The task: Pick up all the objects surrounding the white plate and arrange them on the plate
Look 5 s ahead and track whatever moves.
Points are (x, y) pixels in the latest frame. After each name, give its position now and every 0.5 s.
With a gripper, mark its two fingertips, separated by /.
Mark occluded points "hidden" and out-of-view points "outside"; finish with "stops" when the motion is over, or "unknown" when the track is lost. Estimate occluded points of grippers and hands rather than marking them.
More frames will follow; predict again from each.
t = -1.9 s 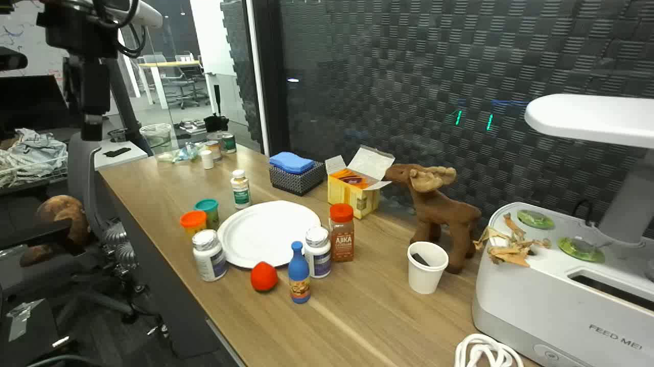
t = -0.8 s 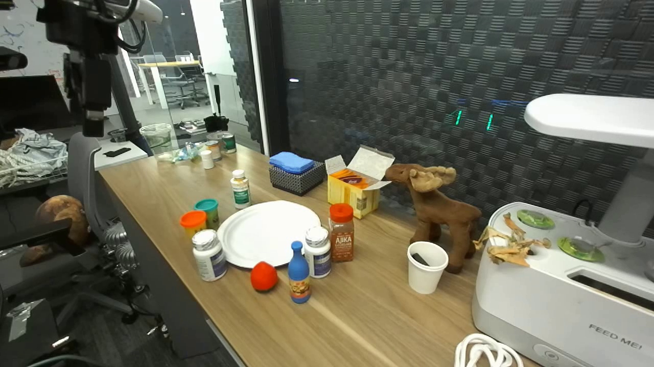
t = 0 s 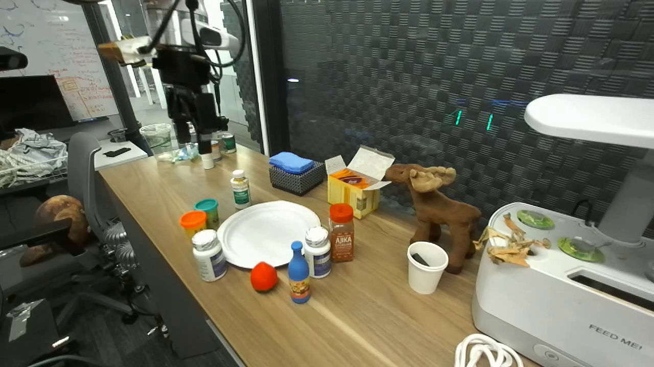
small white bottle with green label: (241, 190) (241, 190) (241, 190) (241, 190) (241, 190) (241, 190) (241, 190) (245, 177) (261, 163) (278, 184) (289, 195)
gripper: (206, 152)/(187, 143) (241, 165)/(221, 153) (241, 168)/(221, 159) (245, 183)/(227, 175) (258, 179)/(241, 171) (247, 187)/(232, 178) (244, 189)/(234, 183) (245, 181)/(239, 176) (262, 158)/(257, 153) (279, 182)/(274, 176) (291, 195)/(286, 188)

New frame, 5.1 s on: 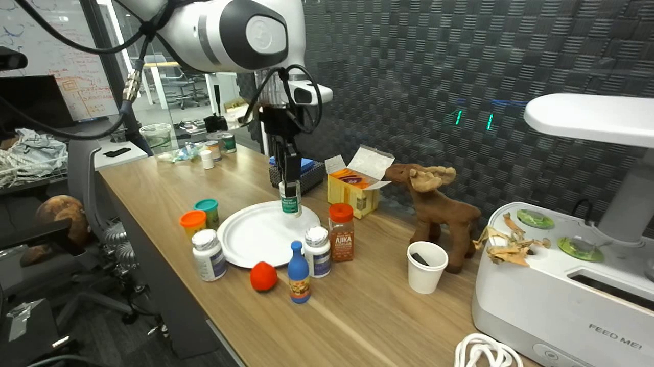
green tub with teal lid: (207, 214) (207, 214) (207, 214) (207, 214) (207, 214) (207, 214) (207, 214) (207, 214) (207, 213) (207, 210) (214, 199)
gripper: (291, 196)/(286, 189) (287, 210)/(282, 200) (292, 200)/(286, 192) (280, 175)/(265, 164) (246, 147)/(229, 139) (230, 152)/(213, 144) (230, 158)/(213, 149) (216, 203)/(198, 193) (216, 217)/(196, 205) (214, 217)/(201, 210) (217, 198)/(206, 193)

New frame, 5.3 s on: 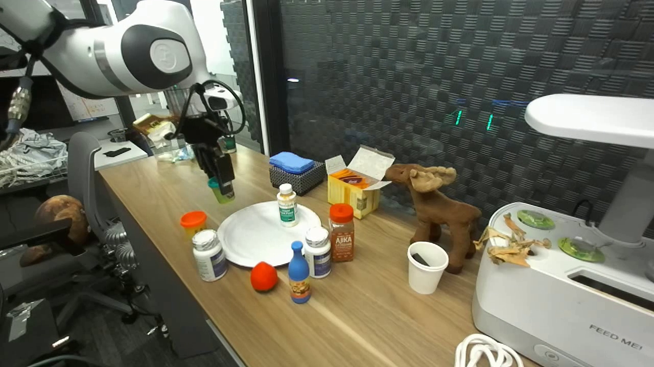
green tub with teal lid: (222, 189) (248, 215) (261, 212) (264, 210) stops
yellow tub with orange lid: (195, 226) (195, 226) (195, 226) (195, 226) (195, 226) (195, 226) (196, 227) (194, 225) (197, 218) (223, 205) (240, 215)
gripper: (227, 193)/(218, 188) (250, 222)/(246, 213) (262, 218)/(260, 209) (261, 217)/(259, 202) (233, 211)/(230, 196) (198, 232)/(197, 213) (206, 243)/(203, 222) (195, 236)/(192, 225) (199, 227)/(197, 216) (227, 213)/(226, 203) (245, 228)/(244, 217)

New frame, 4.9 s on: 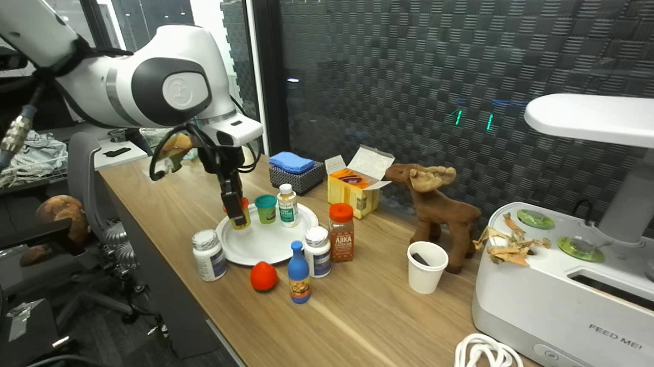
spice jar with red lid: (341, 232) (341, 232) (341, 232) (341, 232) (341, 232) (341, 232) (341, 232) (341, 232) (341, 232) (341, 230) (338, 219)
gripper: (242, 224)/(241, 213) (247, 231)/(245, 221) (243, 225)/(240, 215) (244, 223)/(237, 205) (262, 193)/(253, 174) (307, 186)/(296, 168) (337, 204)/(320, 186) (345, 230)/(328, 206) (345, 228)/(331, 207) (342, 223)/(333, 210) (338, 207)/(329, 197)

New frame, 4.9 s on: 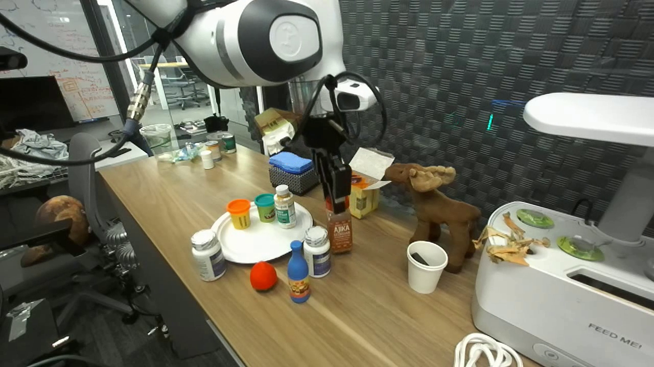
spice jar with red lid: (339, 224) (320, 197) (287, 195) (266, 208) (266, 214) (265, 211) (265, 207) (263, 205) stops
gripper: (339, 212)/(330, 201) (319, 178)/(312, 172) (283, 178)/(278, 172) (251, 198)/(249, 190) (269, 201)/(265, 192) (268, 198)/(262, 188) (267, 200)/(260, 190) (260, 193)/(253, 183) (258, 193)/(244, 177) (288, 181)/(272, 165) (319, 207)/(300, 186)

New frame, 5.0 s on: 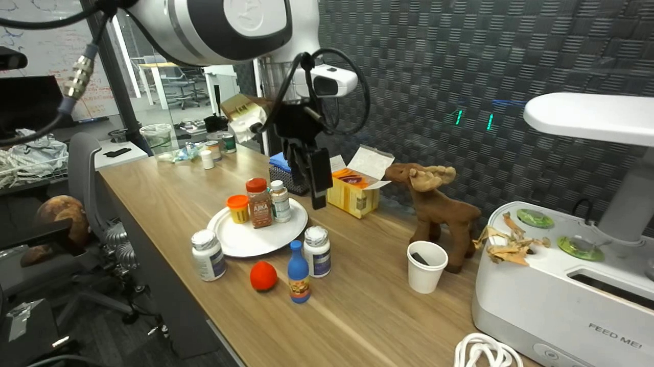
white pill bottle with blue label: (318, 252) (318, 252) (318, 251) (318, 250) (317, 235) (301, 207) (283, 214) stops
gripper: (319, 207)/(300, 186) (320, 240)/(300, 214) (321, 253)/(302, 225) (320, 248)/(310, 233) (321, 228)/(313, 216) (298, 197)/(291, 188) (283, 204)/(276, 196) (280, 207)/(273, 198) (288, 206)/(273, 191) (287, 193)/(272, 175) (286, 217)/(277, 192)

